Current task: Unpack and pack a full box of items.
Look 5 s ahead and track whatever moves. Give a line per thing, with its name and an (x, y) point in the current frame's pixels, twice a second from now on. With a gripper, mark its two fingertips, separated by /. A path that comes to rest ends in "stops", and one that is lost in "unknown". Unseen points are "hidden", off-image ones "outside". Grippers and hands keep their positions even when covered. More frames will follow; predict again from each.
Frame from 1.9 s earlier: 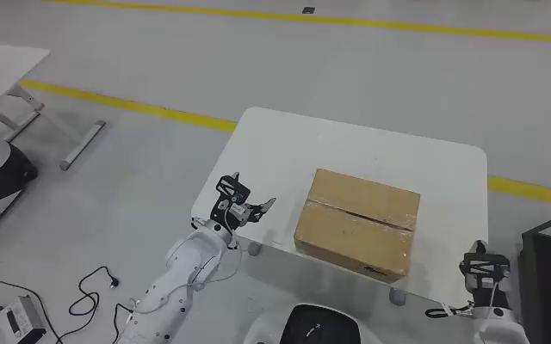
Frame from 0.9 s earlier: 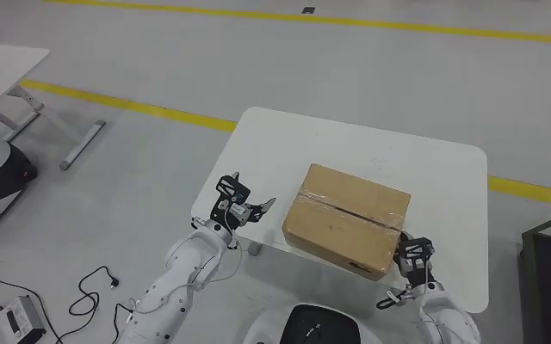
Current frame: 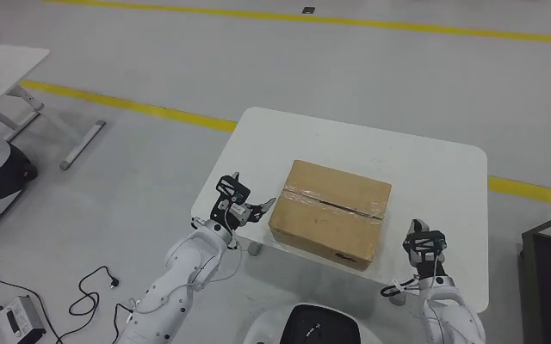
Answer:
clear tape strip: (332, 205) (332, 205) (332, 205) (332, 205) (332, 205) (332, 205) (332, 205) (330, 204) (314, 199) (288, 189) (268, 182)
left gripper: (238, 173)/(275, 199) (282, 169)/(313, 209) (312, 180)/(343, 219) (325, 181)/(354, 222) (371, 189)/(389, 230) (375, 195)/(384, 226) (373, 201)/(378, 219) (368, 206)/(371, 211) (340, 189)/(342, 193) (284, 168)/(288, 170) (248, 155)/(251, 157)
right gripper: (416, 219)/(413, 229) (449, 230)/(447, 240) (470, 239)/(467, 249) (465, 242)/(463, 251) (477, 247)/(474, 257) (479, 249)/(476, 258) (477, 248)/(473, 257) (470, 244)/(466, 253) (452, 233)/(449, 240) (420, 227)/(417, 231) (403, 225)/(399, 230)

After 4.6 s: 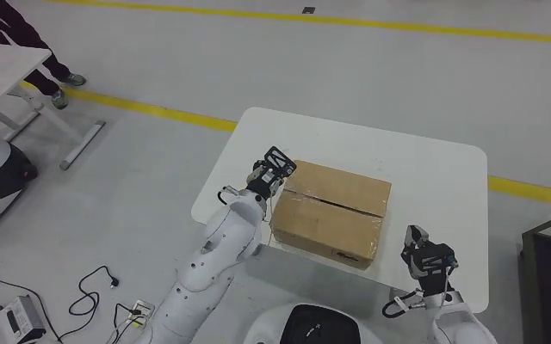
clear tape strip: (282, 187) (264, 180) (245, 174) (224, 171) (227, 177) (250, 191) (248, 197) stops
left gripper: (273, 163)/(276, 166) (242, 153)/(245, 155) (213, 144)/(217, 146) (184, 137)/(202, 144) (196, 134)/(233, 155) (282, 154)/(307, 186) (328, 169)/(339, 206) (334, 161)/(339, 200) (343, 168)/(343, 197) (342, 179)/(345, 199) (343, 173)/(347, 193)
right gripper: (413, 225)/(410, 230) (400, 225)/(396, 230) (389, 225)/(386, 229) (392, 223)/(388, 228) (410, 224)/(407, 228) (444, 229)/(440, 234) (458, 236)/(455, 241) stops

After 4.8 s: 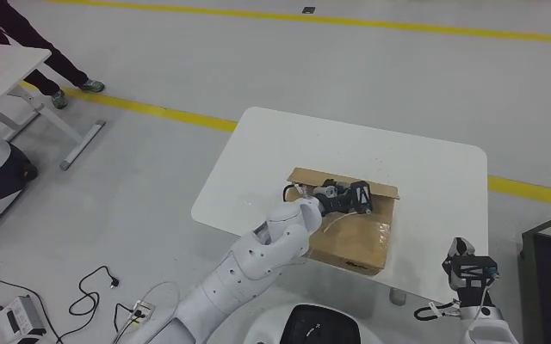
left gripper: (342, 186)/(346, 200) (344, 153)/(348, 183) (345, 127)/(349, 167) (344, 121)/(348, 158) (345, 127)/(350, 161) (350, 124)/(356, 161) (321, 140)/(338, 179) (290, 151)/(315, 186) (280, 150)/(307, 183) stops
right gripper: (459, 237)/(455, 242) (460, 238)/(457, 243) (460, 240)/(456, 244) (457, 241)/(454, 245) (457, 241)/(454, 245) (458, 238)/(455, 242) (446, 230)/(442, 235) (435, 226)/(431, 230) (412, 225)/(409, 228) (409, 211)/(404, 216) (398, 202)/(389, 215)

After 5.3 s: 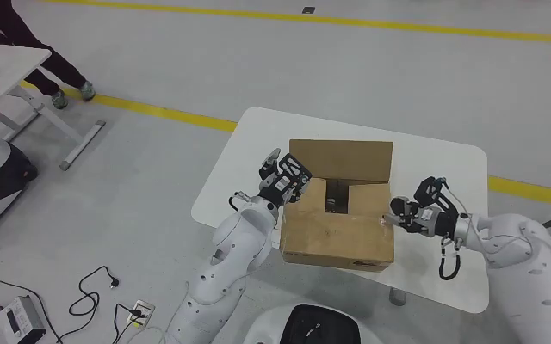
cardboard box: (339, 212) (339, 212) (337, 213) (337, 215) (337, 216) (337, 218) (336, 203) (336, 200) (337, 203) stops
left gripper: (279, 149)/(307, 182) (279, 149)/(307, 182) (279, 149)/(307, 182) (279, 149)/(307, 182) (279, 149)/(307, 182) (279, 149)/(307, 182) (279, 149)/(307, 182) (279, 149)/(307, 182) (282, 152)/(310, 186) (300, 161)/(322, 198) (311, 174)/(327, 216)
right gripper: (392, 203)/(382, 217) (381, 209)/(375, 220) (376, 213)/(373, 219) (377, 221)/(373, 228) (377, 229)/(373, 236) (377, 236)/(373, 245) (389, 210)/(386, 216) (393, 212)/(389, 216) (393, 224)/(389, 227) (395, 224)/(389, 232) (402, 219)/(385, 241)

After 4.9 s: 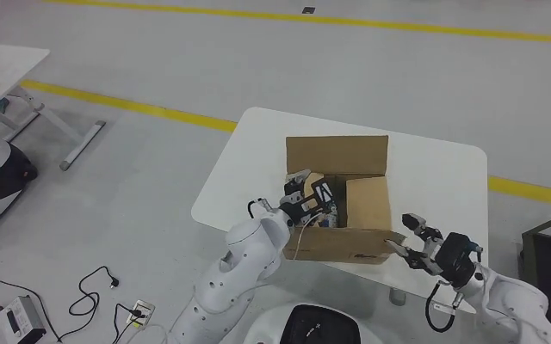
cardboard box: (338, 206) (338, 208) (338, 210) (338, 212) (338, 214) (338, 214) (338, 214) (333, 214) (327, 213) stops
water bottle with blue label: (330, 217) (330, 217) (330, 217) (331, 218) (331, 218) (331, 218) (331, 218) (326, 219) (320, 221) stops
left gripper: (310, 170)/(327, 212) (314, 187)/(328, 229) (318, 205)/(329, 245) (316, 208)/(328, 247) (306, 190)/(325, 226) (309, 186)/(330, 223) (310, 185)/(331, 223) (306, 185)/(328, 222) (302, 185)/(324, 221) (299, 184)/(319, 214) (299, 180)/(312, 199)
right gripper: (403, 217)/(386, 241) (396, 227)/(384, 243) (389, 237)/(383, 246) (379, 248)/(376, 252) (363, 260)/(361, 264) (399, 231)/(396, 235) (403, 228)/(399, 232) (398, 232)/(394, 236) (393, 236)/(390, 240) (393, 238)/(390, 241) (400, 235)/(396, 239)

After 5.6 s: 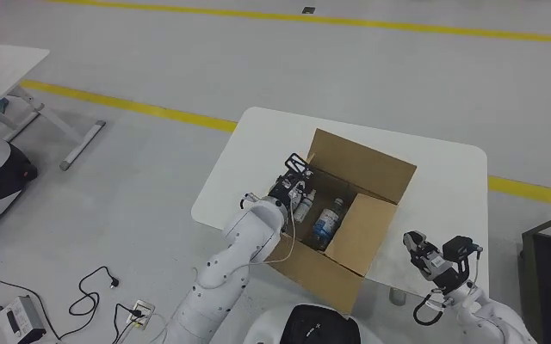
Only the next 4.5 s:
cardboard box: (328, 219) (341, 224) (337, 221) (335, 218) (331, 214) (323, 211) stops
water bottle with blue label: (326, 224) (341, 227) (339, 226) (341, 224) (341, 222) (331, 218) stops
small white spray bottle: (304, 207) (326, 218) (325, 218) (326, 217) (326, 215) (316, 212) stops
left gripper: (298, 176)/(303, 181) (295, 170)/(300, 175) (287, 169)/(290, 176) (283, 167)/(286, 173) (278, 163)/(282, 169) (252, 154)/(271, 165) (231, 149)/(267, 168) (242, 149)/(279, 171) (254, 149)/(290, 173) (307, 172)/(343, 205)
right gripper: (407, 232)/(404, 236) (406, 227)/(403, 231) (403, 216)/(399, 220) (400, 204)/(397, 208) (398, 194)/(394, 199) (405, 204)/(402, 208) (405, 213)/(402, 217) (405, 215)/(401, 220) (404, 218)/(400, 222) (407, 221)/(404, 225)

